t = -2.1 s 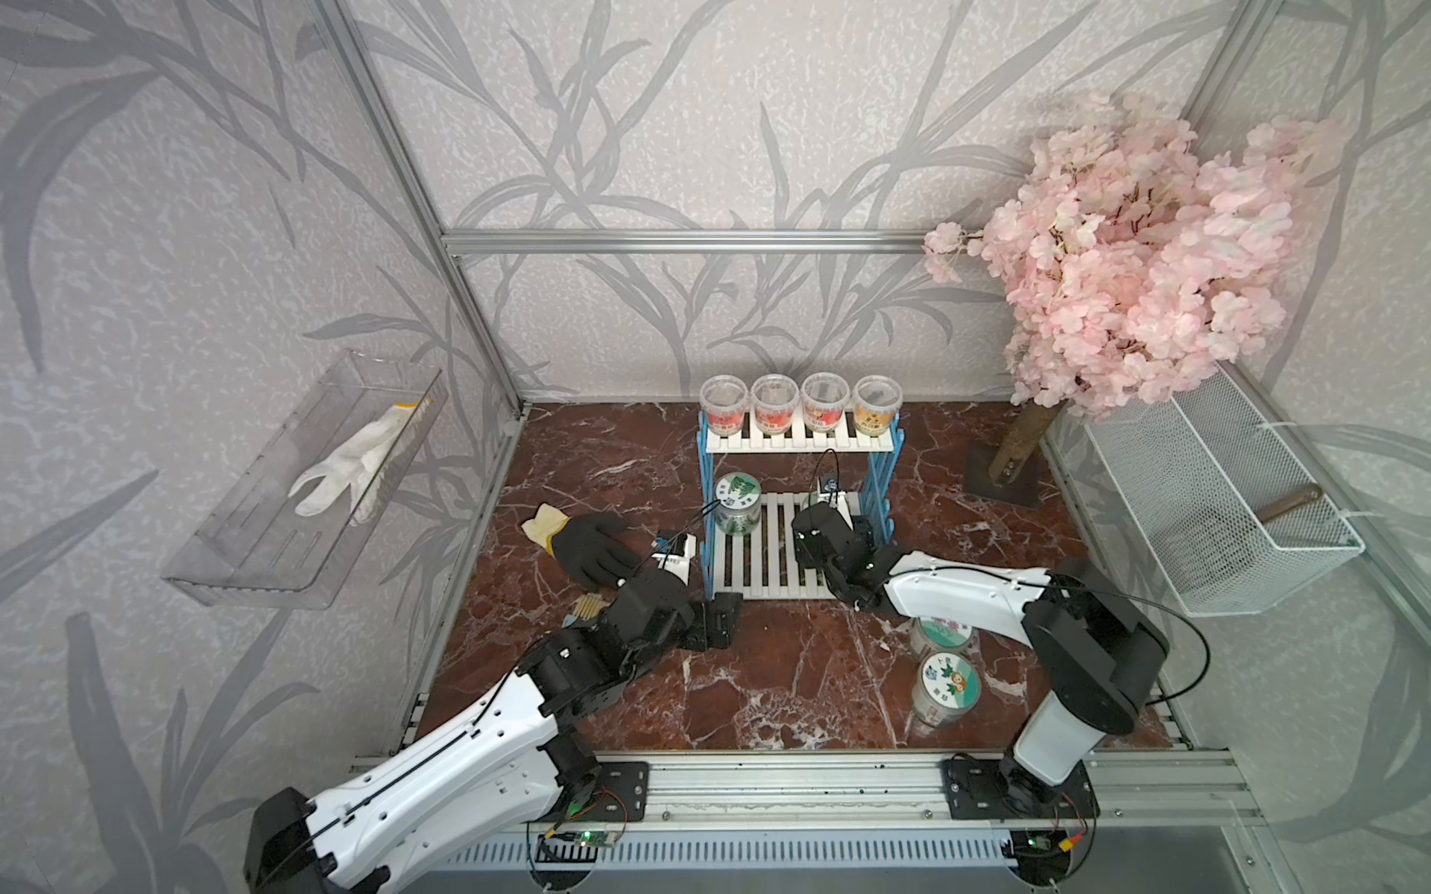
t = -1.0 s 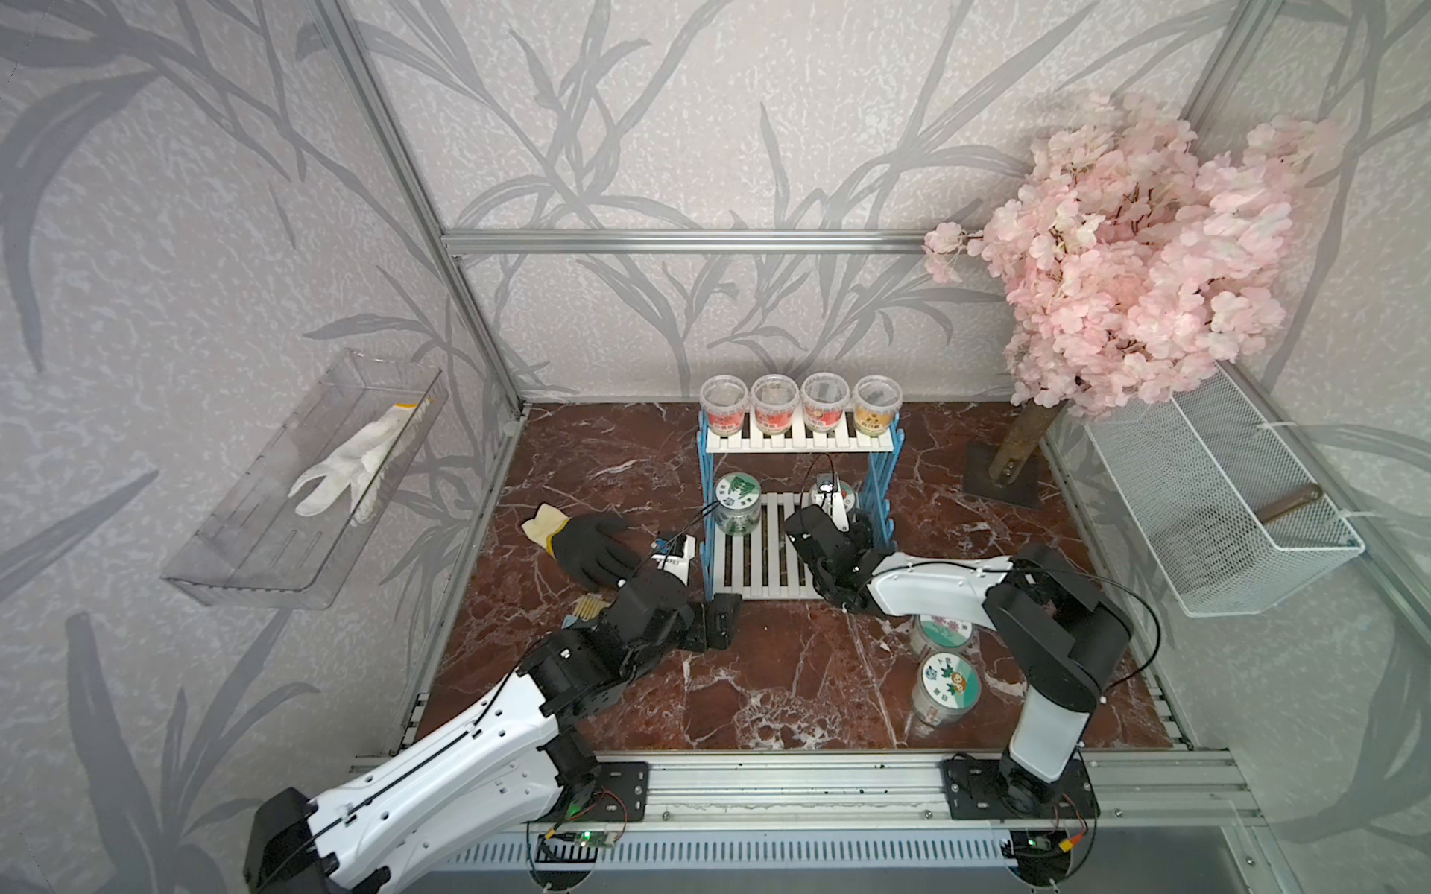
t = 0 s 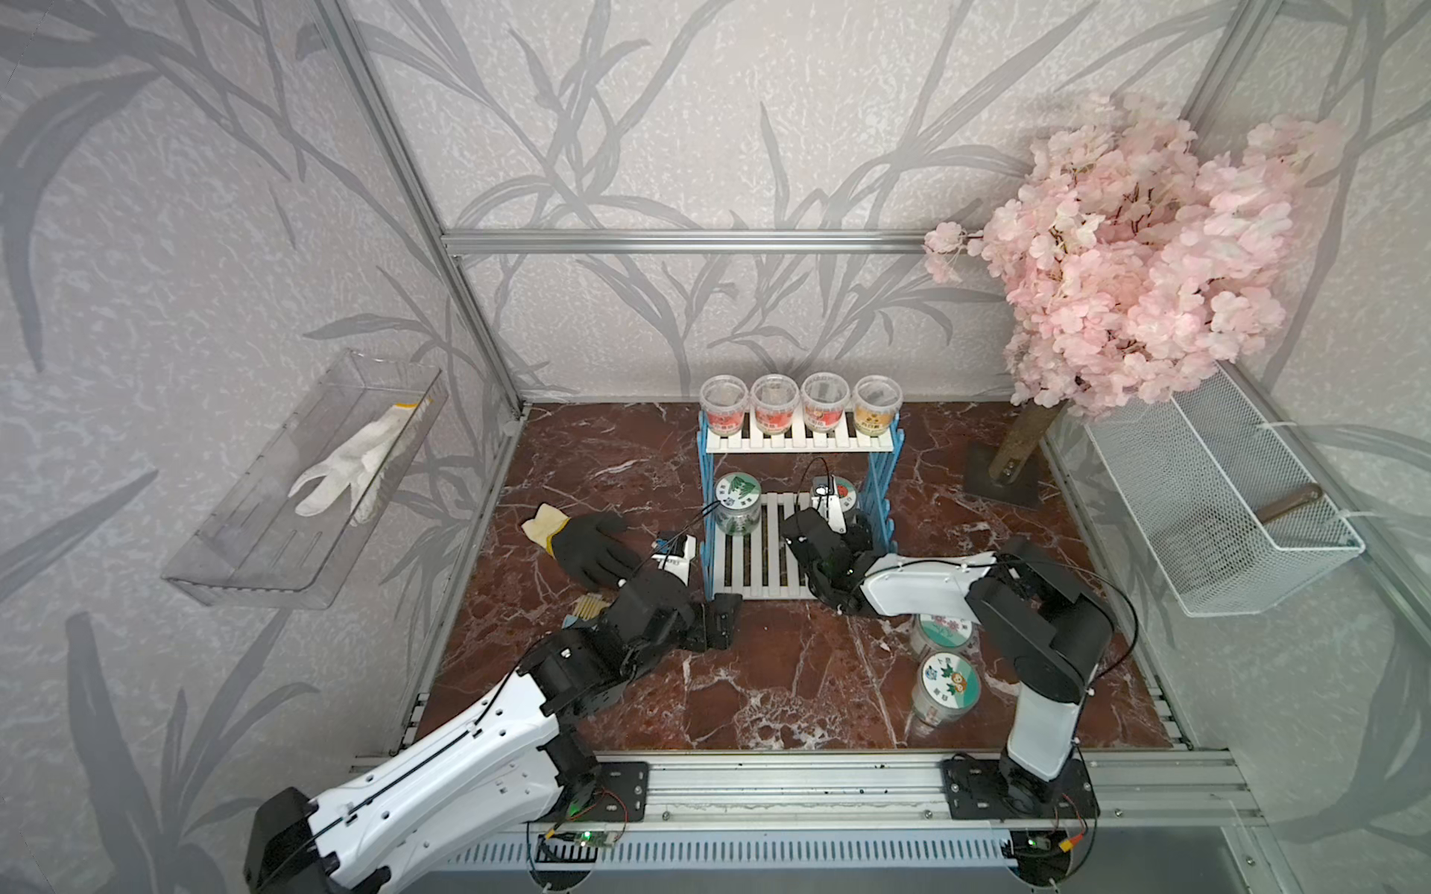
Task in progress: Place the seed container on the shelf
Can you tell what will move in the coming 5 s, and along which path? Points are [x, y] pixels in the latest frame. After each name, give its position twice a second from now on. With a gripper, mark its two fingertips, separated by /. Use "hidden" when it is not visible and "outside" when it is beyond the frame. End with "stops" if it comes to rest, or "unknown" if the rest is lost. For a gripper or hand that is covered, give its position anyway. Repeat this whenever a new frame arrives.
seed container with teal and orange lid: [944, 688] [944, 688] [944, 688] [944, 688] [944, 688] [944, 688] [944, 688] [944, 688] [944, 688] [924, 686] [870, 677]
robot's left gripper: [681, 592]/[739, 599] [682, 592]/[739, 600] [682, 592]/[739, 600] [682, 592]/[739, 600] [682, 590]/[739, 598] [718, 577]/[768, 593] [791, 592]/[839, 623] [816, 612]/[862, 644] [824, 627]/[870, 661] [813, 610]/[862, 642] [706, 593]/[765, 605]
robot's right gripper: [812, 514]/[858, 511] [812, 512]/[856, 509] [812, 514]/[858, 510] [805, 517]/[857, 513] [790, 540]/[848, 529] [845, 572]/[903, 558] [919, 610]/[982, 617] [922, 661]/[988, 673] [917, 670]/[982, 683] [915, 675]/[973, 684] [837, 668]/[893, 663]

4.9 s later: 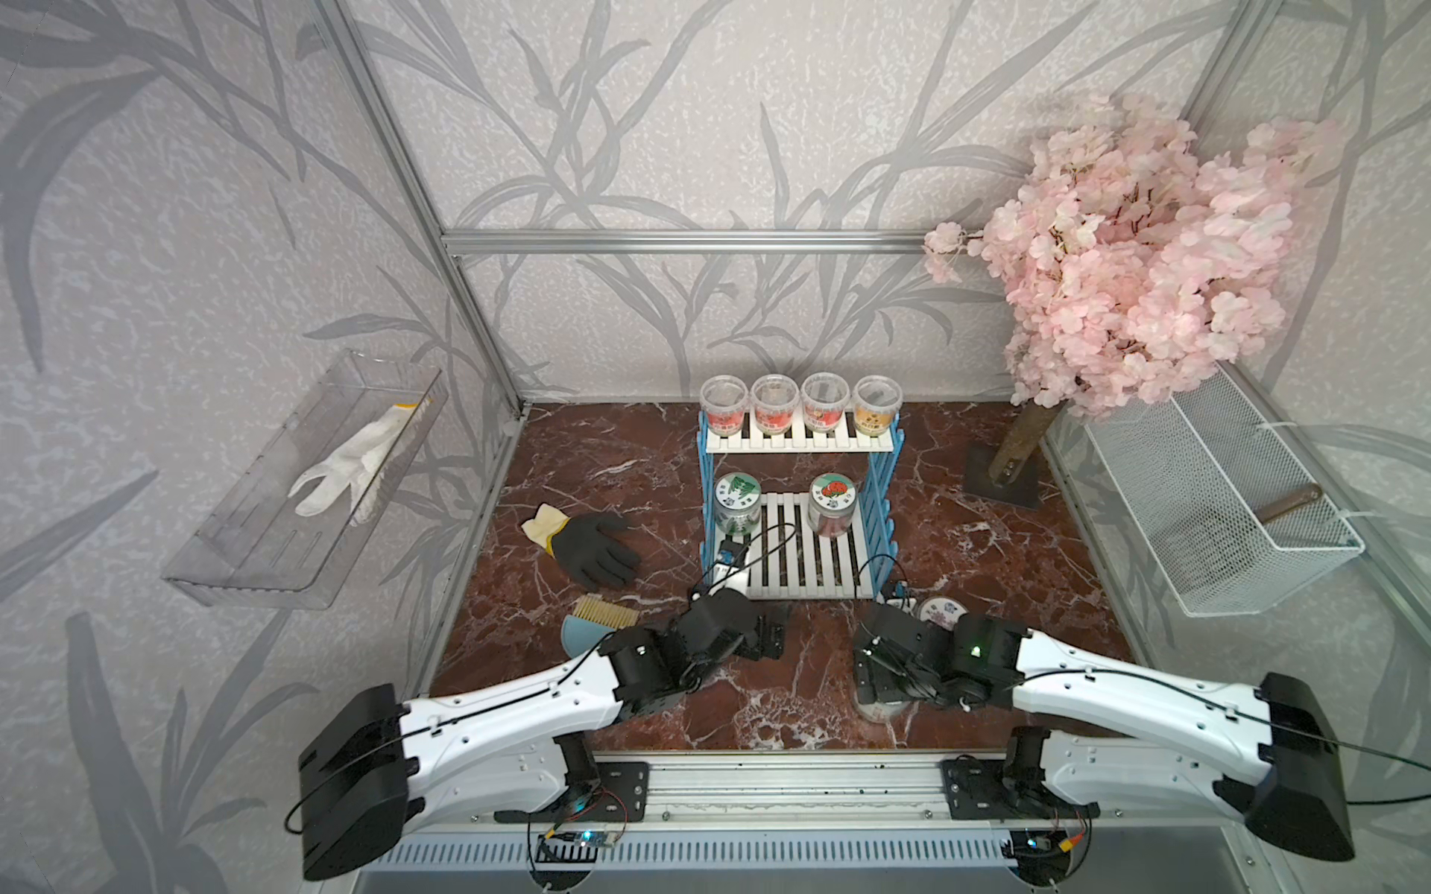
seed container with teal and orange lid: [886, 682] [807, 659] [801, 664] [803, 662] [803, 662] [803, 660] [803, 659] [804, 656] [803, 649] [790, 626] [765, 592]
robot's left gripper: [730, 591]/[789, 607] [662, 598]/[721, 603] [703, 622]/[755, 646] [720, 629]/[767, 667] [729, 632]/[773, 676] [733, 633]/[776, 679] [735, 634]/[777, 680] [738, 633]/[780, 680] [740, 627]/[781, 677] [685, 591]/[742, 620] [643, 585]/[701, 586]
robot's right gripper: [857, 675]/[913, 671] [783, 657]/[841, 651] [791, 660]/[845, 639] [802, 680]/[827, 623] [796, 689]/[809, 627] [794, 691]/[806, 631] [790, 687]/[801, 632] [790, 685]/[802, 632] [788, 671]/[804, 619] [771, 650]/[795, 602] [743, 609]/[781, 574]

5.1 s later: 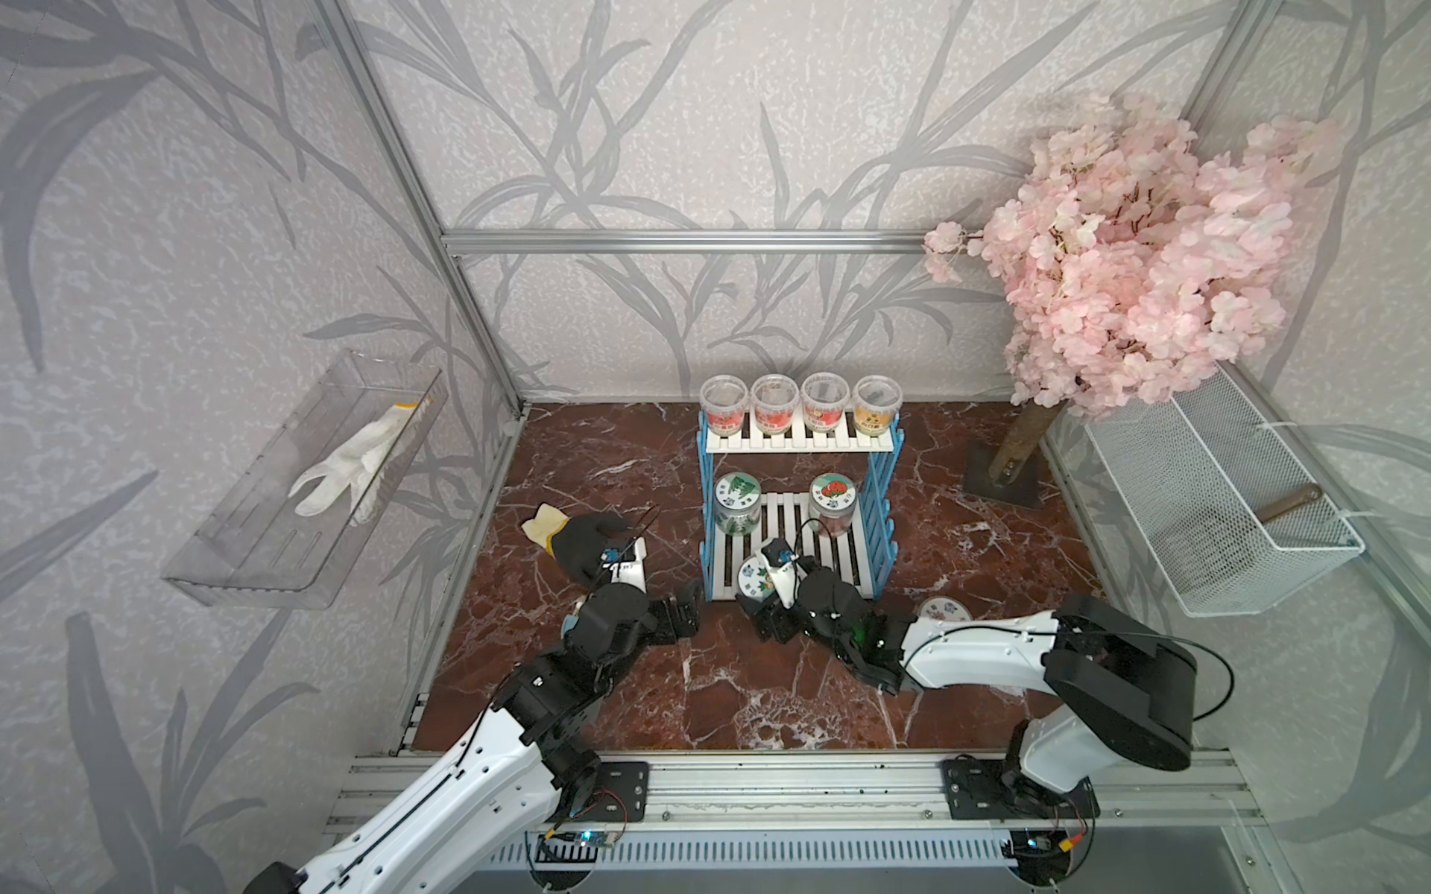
seed container with teal and orange lid: [760, 586] [754, 570] [751, 565] [750, 567] [748, 567] [746, 561] [743, 555] stops
robot's left gripper: [641, 587]/[699, 584] [640, 594]/[695, 585] [660, 595]/[712, 590] [665, 598]/[716, 595] [674, 600]/[724, 598] [673, 599]/[723, 597] [651, 605]/[704, 599] stops
robot's right gripper: [738, 596]/[778, 564] [731, 573]/[777, 552] [729, 567]/[777, 549] [721, 572]/[772, 551] [733, 594]/[777, 561] [729, 585]/[769, 554] [728, 571]/[767, 546] [724, 564]/[764, 542] [723, 567]/[767, 543] stops

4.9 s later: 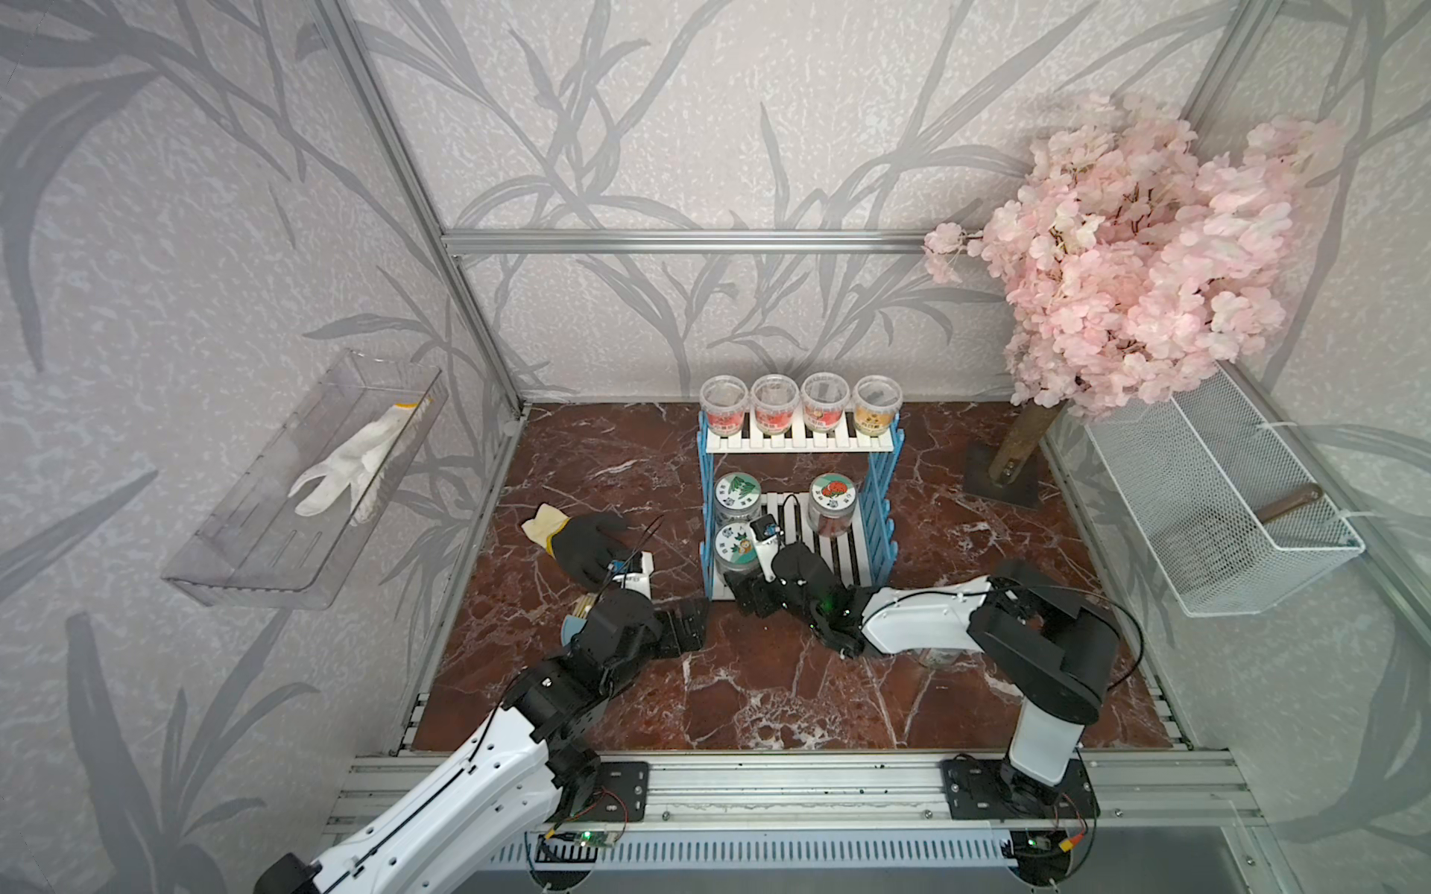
seed container with teal and pink lid: [941, 628] [941, 628] [941, 628] [941, 628] [941, 628] hidden [941, 628] [940, 628] [938, 630] [926, 639] [904, 654]
robot's left gripper: [653, 608]/[706, 602] [655, 608]/[708, 602] [664, 600]/[715, 596] [665, 598]/[716, 595] [695, 599]/[743, 606] [748, 599]/[796, 628] [797, 605]/[845, 641] [843, 611]/[890, 648] [850, 613]/[897, 651] [847, 610]/[895, 647] [798, 591]/[851, 624]
robot's right gripper: [727, 575]/[767, 552] [725, 575]/[764, 552] [726, 576]/[765, 553] [730, 585]/[772, 559] [749, 621]/[786, 586] [833, 620]/[877, 593] [919, 621]/[983, 628] [918, 611]/[980, 623] [911, 619]/[970, 629] [910, 623]/[964, 632] [881, 651]/[933, 647]

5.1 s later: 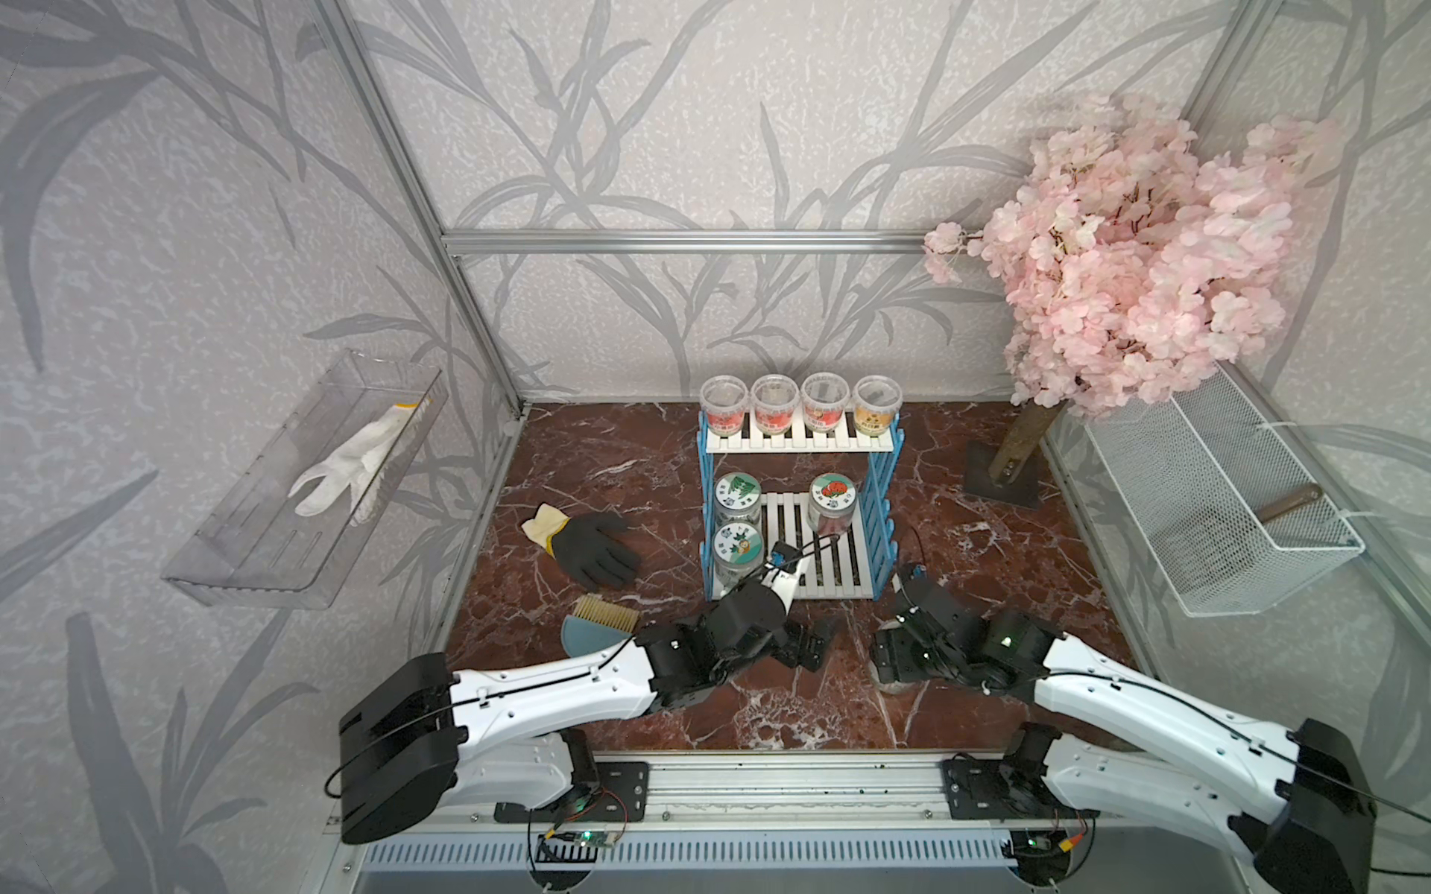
seed container with teal and pink lid: [899, 657] [834, 641] [807, 601] [813, 588] [819, 578] [825, 568] stops
robot's left gripper: [784, 590]/[838, 621] [722, 594]/[778, 617] [705, 595]/[761, 616] [719, 595]/[771, 614] stops
robot's right gripper: [873, 653]/[925, 646] [810, 641]/[862, 623] [787, 600]/[839, 588] [791, 572]/[842, 564] [801, 561]/[855, 556] [800, 564]/[859, 556] [807, 567]/[859, 557] [812, 559]/[863, 549] stops

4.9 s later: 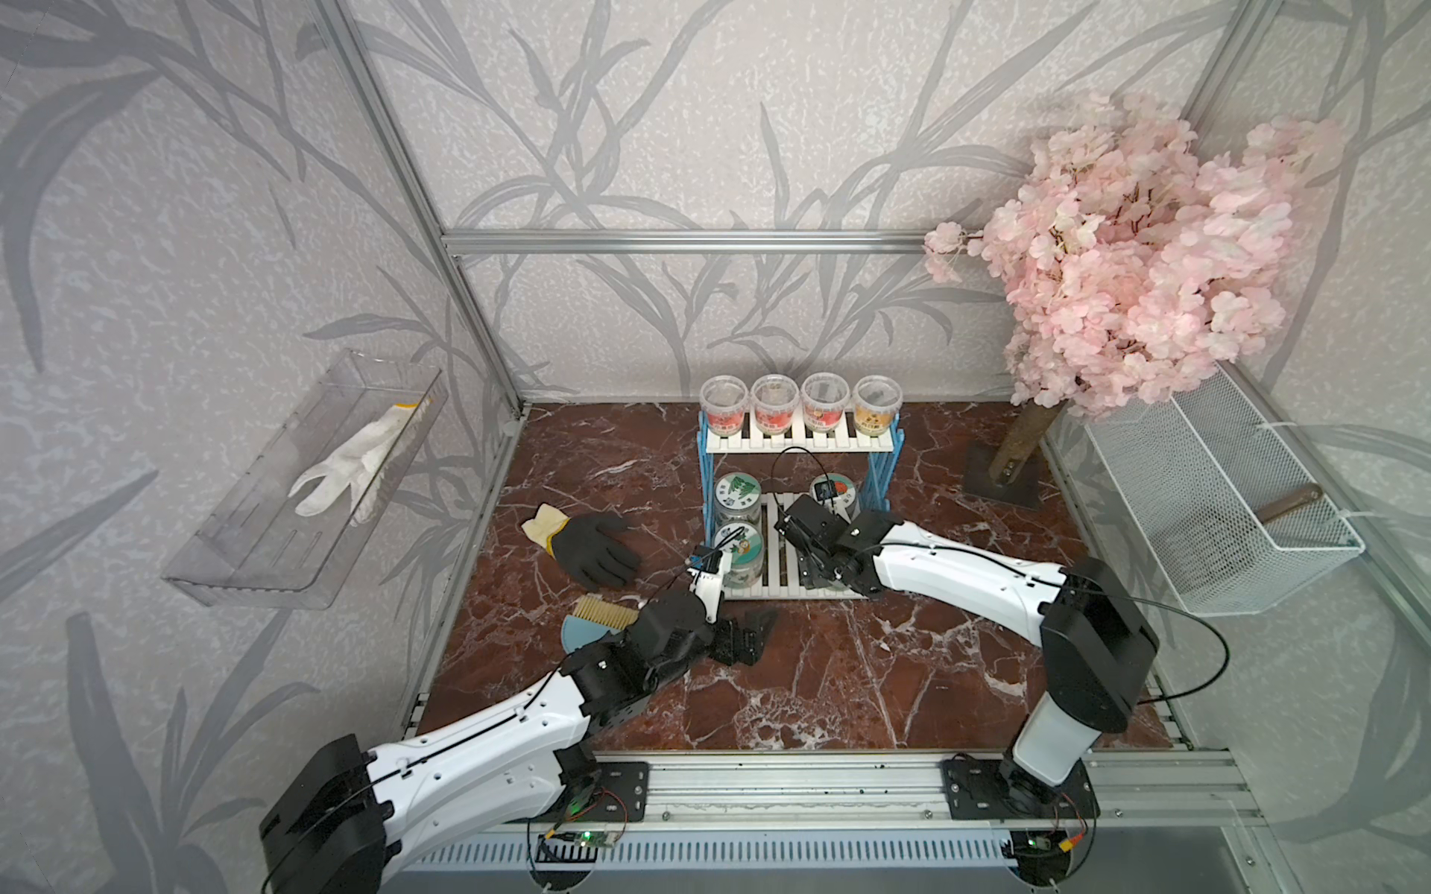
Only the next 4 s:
robot's left gripper: [724, 595]/[775, 613] [721, 594]/[772, 612] [701, 579]/[757, 596] [642, 559]/[705, 561] [596, 552]/[657, 536] [544, 547]/[602, 524] [542, 533]/[599, 516] stops
robot's right gripper: [819, 560]/[870, 549] [814, 560]/[871, 546] [810, 545]/[873, 528] [905, 533]/[972, 533] [947, 547]/[1009, 562] [947, 528]/[1006, 535] [946, 534]/[1000, 538] [948, 515]/[1003, 521] [948, 515]/[1003, 521]

